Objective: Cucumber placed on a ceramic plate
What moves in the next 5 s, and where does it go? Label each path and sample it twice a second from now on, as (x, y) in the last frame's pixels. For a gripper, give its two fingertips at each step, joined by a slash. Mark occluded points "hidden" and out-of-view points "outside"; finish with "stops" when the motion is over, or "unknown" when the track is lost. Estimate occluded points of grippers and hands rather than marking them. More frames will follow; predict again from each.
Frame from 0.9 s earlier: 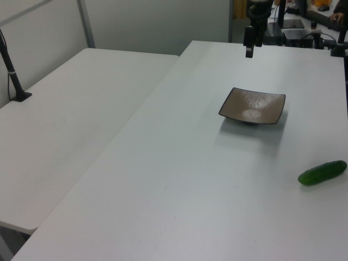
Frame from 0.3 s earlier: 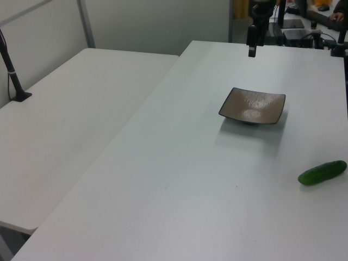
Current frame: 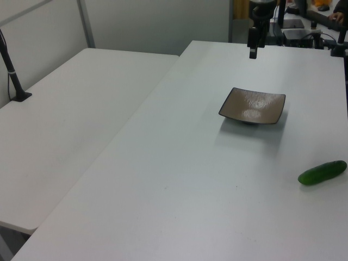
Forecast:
green cucumber: (322, 172) (322, 172) (322, 172) (322, 172) (322, 172) (322, 172) (322, 172) (322, 172) (322, 174) (301, 149) (277, 114)
gripper: (261, 48)/(254, 59) (269, 47)/(267, 58) (288, 62)/(292, 73) (311, 85)/(322, 97) (322, 109)/(340, 121) (323, 137)/(344, 153) (315, 158)/(335, 175) (318, 168)/(335, 184) (320, 174)/(328, 181) (299, 150)/(305, 158) (272, 104)/(274, 111)

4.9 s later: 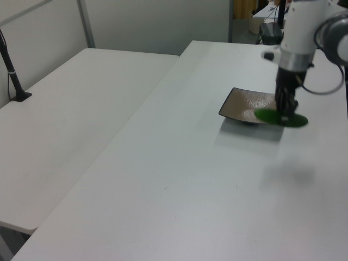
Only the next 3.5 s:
green cucumber: (281, 118) (263, 103) (253, 105) (251, 111) stops
gripper: (278, 117)/(281, 124) (261, 90)/(261, 96) (253, 106)/(252, 112) (251, 103)/(250, 116) (247, 73)/(242, 85) (265, 39)/(257, 46) (267, 45)/(260, 56) (268, 46)/(260, 57)

